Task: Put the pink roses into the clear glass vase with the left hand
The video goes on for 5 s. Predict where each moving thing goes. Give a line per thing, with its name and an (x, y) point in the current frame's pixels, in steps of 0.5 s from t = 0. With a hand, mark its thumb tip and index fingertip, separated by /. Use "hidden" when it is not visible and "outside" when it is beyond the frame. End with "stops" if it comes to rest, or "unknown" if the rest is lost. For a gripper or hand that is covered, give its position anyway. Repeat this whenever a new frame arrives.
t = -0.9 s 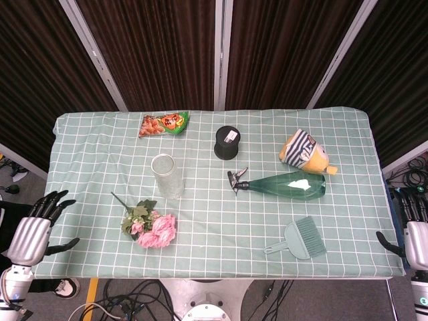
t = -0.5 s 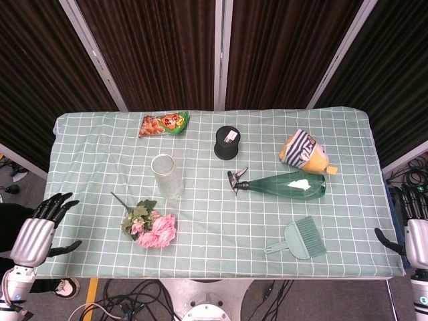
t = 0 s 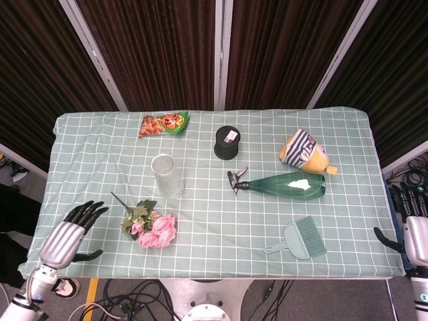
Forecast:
pink rose bouquet: (149, 225) (149, 225) (149, 225) (149, 225) (149, 225) (143, 226) (124, 210) (78, 167) (70, 147) (68, 131) (84, 127)
left robot hand: (102, 252)/(108, 209) (132, 256)/(148, 215) (148, 253)/(168, 215) (153, 254)/(176, 218) (155, 251)/(177, 222) (152, 247)/(169, 224) (135, 231)/(150, 207) (93, 188)/(98, 159) (77, 158)/(65, 133) (54, 122)/(46, 108) (67, 111)/(53, 100)

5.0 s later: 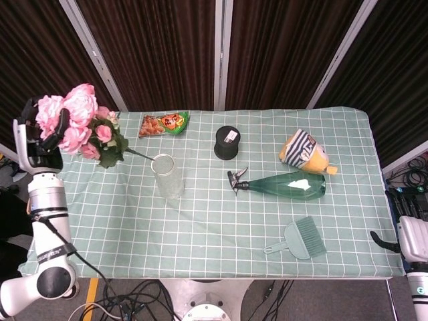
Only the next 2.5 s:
pink rose bouquet: (82, 126) (111, 133) (138, 141) (152, 144) stops
left robot hand: (65, 110)/(51, 100) (99, 116)/(84, 105) (130, 134)/(117, 113) (129, 145)/(113, 115) (103, 179)/(82, 141) (85, 203)/(62, 161)

